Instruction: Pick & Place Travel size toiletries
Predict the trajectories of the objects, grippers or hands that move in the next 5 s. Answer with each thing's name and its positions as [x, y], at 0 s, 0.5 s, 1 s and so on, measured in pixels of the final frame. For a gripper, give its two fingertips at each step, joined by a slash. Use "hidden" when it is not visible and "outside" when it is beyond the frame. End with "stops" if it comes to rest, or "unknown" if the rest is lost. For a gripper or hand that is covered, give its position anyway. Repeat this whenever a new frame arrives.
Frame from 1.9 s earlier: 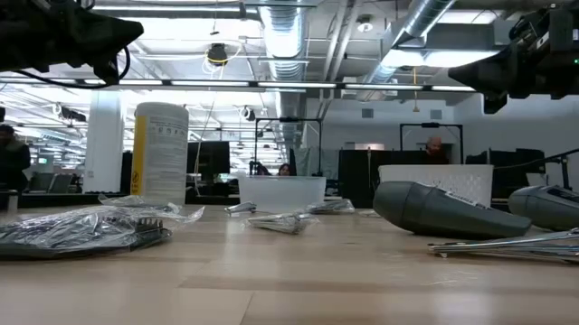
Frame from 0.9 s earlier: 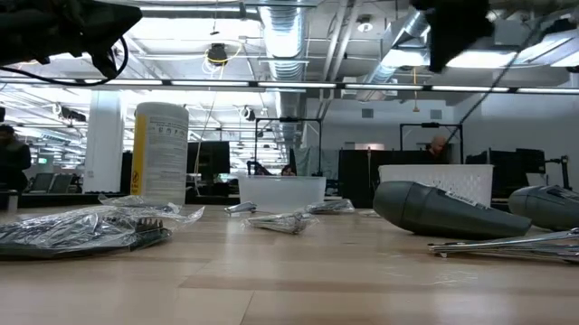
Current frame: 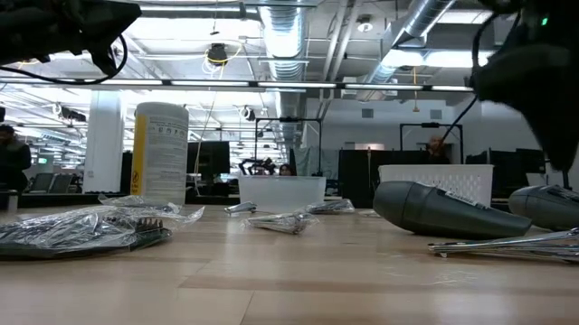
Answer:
grey travel-size bottle: [559, 209] [550, 210] [540, 200] [530, 189] [519, 179] hidden hidden hidden hidden hidden hidden
robot's left gripper: [141, 11]/[141, 11] [140, 8]/[140, 8] [139, 6]/[139, 6] [139, 6]/[139, 6] [138, 1]/[138, 1] outside outside outside outside [138, 0]/[138, 0] outside
robot's right gripper: [556, 174]/outside [544, 206]/outside [543, 237]/outside [543, 232]/[569, 229] [510, 193]/[530, 196] outside/[372, 18] outside outside outside outside outside

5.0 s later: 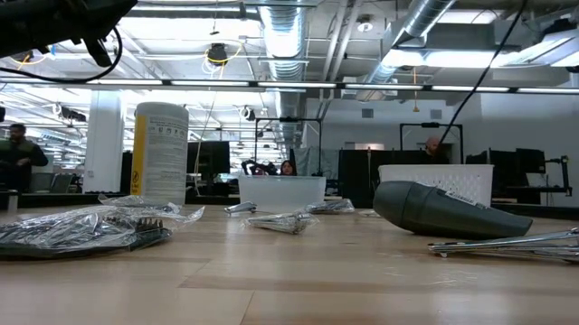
grey travel-size bottle: hidden [383, 88] [401, 128] [423, 177] hidden hidden hidden hidden hidden hidden hidden
robot's right gripper: outside [367, 76]/[376, 75] [423, 166]/[428, 163] [424, 186]/[431, 184] [423, 193]/[432, 190] [416, 178]/[426, 175] [377, 62]/[385, 81] outside/[399, 14] [388, 87]/[386, 96] [414, 143]/[413, 149] [417, 182]/[424, 188]

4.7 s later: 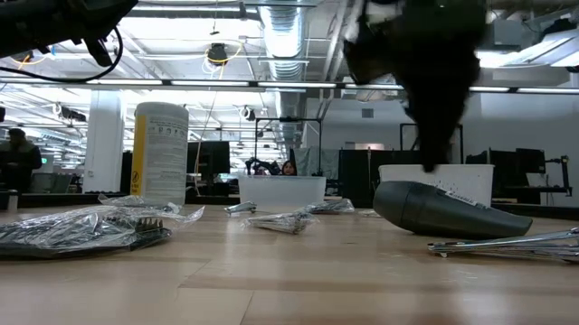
grey travel-size bottle: [447, 211] [451, 211] [455, 211] [454, 196] [433, 133] hidden hidden hidden hidden hidden [341, 43]
robot's right gripper: [430, 170]/[432, 175] [420, 199]/[431, 200] [423, 228]/[438, 227] [430, 231]/[438, 230] [380, 83]/[390, 106] outside outside outside outside outside outside

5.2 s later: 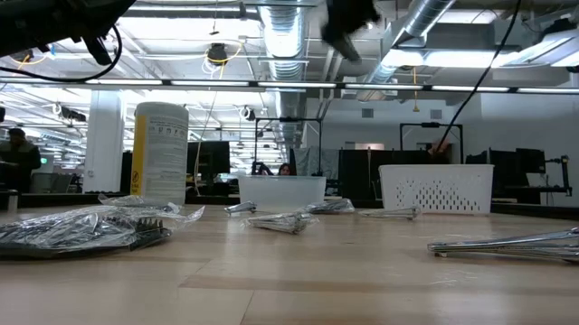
robot's left gripper: outside outside outside outside outside outside outside outside [272, 32]/[272, 32] [287, 58]/[299, 46] [263, 133]/[281, 130]
robot's right gripper: [322, 47]/[332, 49] [408, 174]/[415, 171] [405, 180]/[414, 177] [406, 180]/[415, 177] [403, 176]/[415, 173] [375, 86]/[385, 96] outside outside outside outside [507, 0]/[507, 0]

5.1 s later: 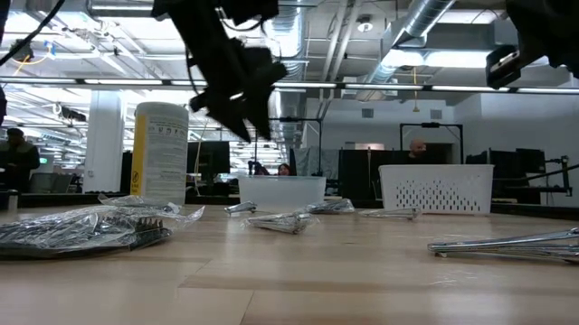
small silver nail clipper: [241, 209] [241, 209] [241, 209] [250, 166] [264, 94] [272, 51] hidden hidden [294, 95] [287, 135] [278, 177]
robot's left gripper: [247, 144]/[265, 142] [235, 178]/[254, 179] [228, 209]/[246, 215] [238, 219]/[241, 220] [259, 165]/[262, 165] outside outside outside [293, 48]/[295, 45] [286, 140]/[288, 139] [274, 178]/[277, 177]

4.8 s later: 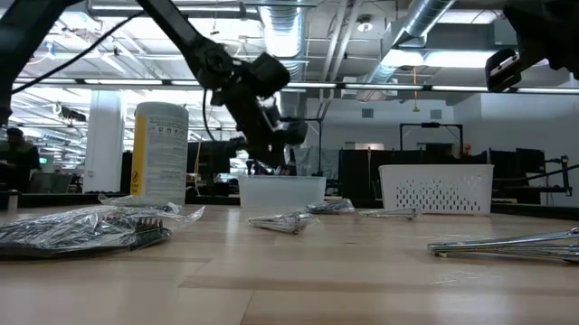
small silver nail clipper: [280, 168] [275, 190] hidden hidden hidden hidden hidden hidden hidden hidden hidden
plastic-wrapped nail clipper: [280, 223] [280, 223] [280, 223] [280, 223] [280, 223] [280, 223] [280, 223] [277, 224] [266, 220] hidden hidden
robot's left gripper: [279, 169]/[282, 169] [274, 184]/[277, 183] [274, 185]/[278, 185] [274, 182]/[289, 179] [320, 28]/[322, 13] [356, 62]/[324, 40] [326, 198]/[279, 201] [287, 236]/[249, 244] [274, 236]/[267, 237] outside outside

